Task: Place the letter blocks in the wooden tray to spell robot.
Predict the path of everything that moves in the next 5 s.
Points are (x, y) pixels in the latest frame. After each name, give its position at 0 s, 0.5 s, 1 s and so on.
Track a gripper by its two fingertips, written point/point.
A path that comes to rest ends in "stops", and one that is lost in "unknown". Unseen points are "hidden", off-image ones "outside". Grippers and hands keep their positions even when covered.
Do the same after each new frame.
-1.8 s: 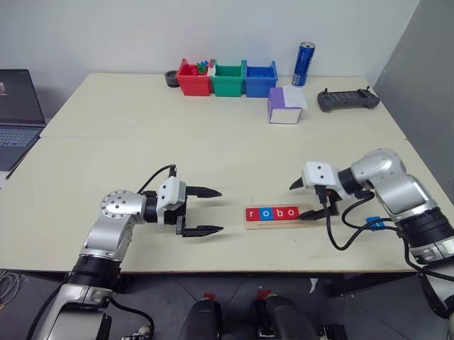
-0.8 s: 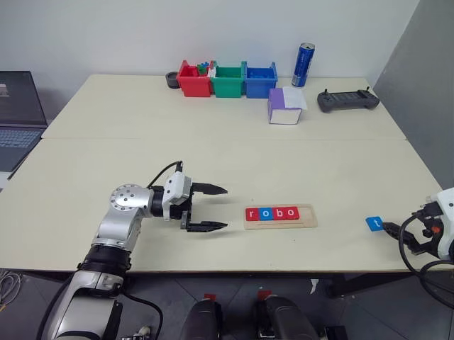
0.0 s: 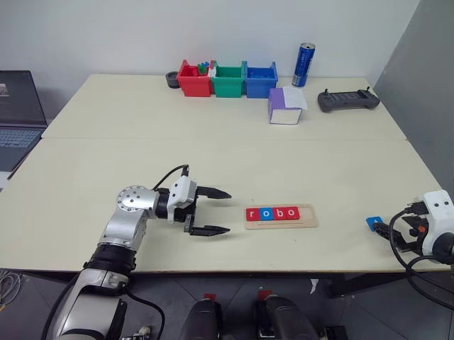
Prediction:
blue letter t block: (375, 223) (375, 223) (375, 223) (375, 223) (369, 207) (351, 191) (340, 202) (340, 203) (339, 203) (338, 203) (329, 205)
left gripper: (231, 197)/(231, 229) (230, 197)/(229, 229) (228, 195)/(228, 227) (228, 195)/(229, 227) (228, 195)/(229, 227) (228, 194)/(228, 226) (227, 193)/(227, 226) (226, 193)/(226, 226) (225, 194)/(225, 227) (222, 197)/(223, 231) (221, 198)/(222, 231)
right gripper: (401, 218)/(372, 225) (403, 215)/(375, 222) (401, 215)/(373, 222) (393, 218)/(367, 224) (376, 206)/(356, 210) (358, 191)/(344, 193) (346, 198)/(334, 206) (345, 191)/(341, 209) (342, 188)/(344, 214) (337, 195)/(340, 217) (330, 199)/(332, 213)

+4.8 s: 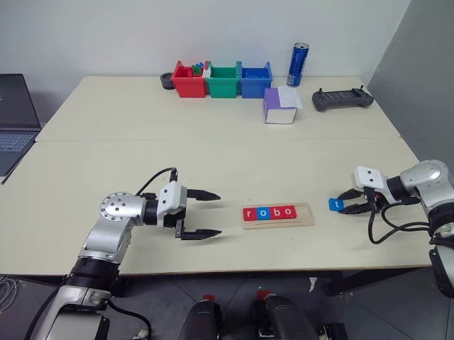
blue letter t block: (336, 205) (319, 206) (311, 209) (308, 211) (305, 212) stops
right gripper: (337, 198)/(338, 212) (319, 200)/(322, 214) (311, 202)/(315, 217) (308, 204)/(311, 219) (305, 205)/(309, 219) (303, 202)/(306, 217) (302, 202)/(305, 217) (307, 203)/(310, 217) (305, 204)/(308, 218) (306, 197)/(309, 217) (306, 189)/(311, 215)

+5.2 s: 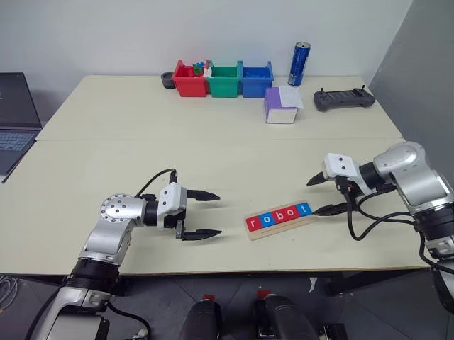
wooden tray: (280, 220) (280, 220) (280, 220) (280, 220) (280, 220) (280, 220) (280, 220) (280, 219) (279, 217) (281, 214) (283, 211)
red letter r block: (254, 223) (254, 223) (254, 223) (254, 223) (254, 223) (254, 223) (254, 223) (254, 222) (252, 218) (254, 213) (256, 208)
blue letter o block: (267, 220) (267, 220) (267, 220) (267, 220) (267, 220) (267, 220) (267, 220) (266, 219) (266, 216) (267, 212) (269, 208)
right gripper: (306, 186)/(311, 214) (299, 186)/(301, 212) (297, 183)/(296, 208) (298, 181)/(296, 205) (299, 185)/(301, 211) (301, 194)/(308, 222) (298, 200)/(308, 228) (296, 201)/(306, 228) (296, 202)/(304, 226) (299, 200)/(304, 225) (302, 199)/(305, 223)

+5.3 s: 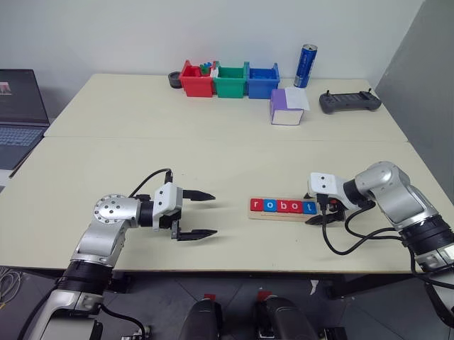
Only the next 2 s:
left gripper: (216, 198)/(217, 231) (216, 199)/(217, 232) (204, 194)/(206, 228) (191, 189)/(195, 222) (192, 187)/(199, 219)
right gripper: (304, 198)/(305, 222) (305, 198)/(309, 225) (357, 190)/(353, 218) (379, 191)/(377, 222) (377, 190)/(375, 220)

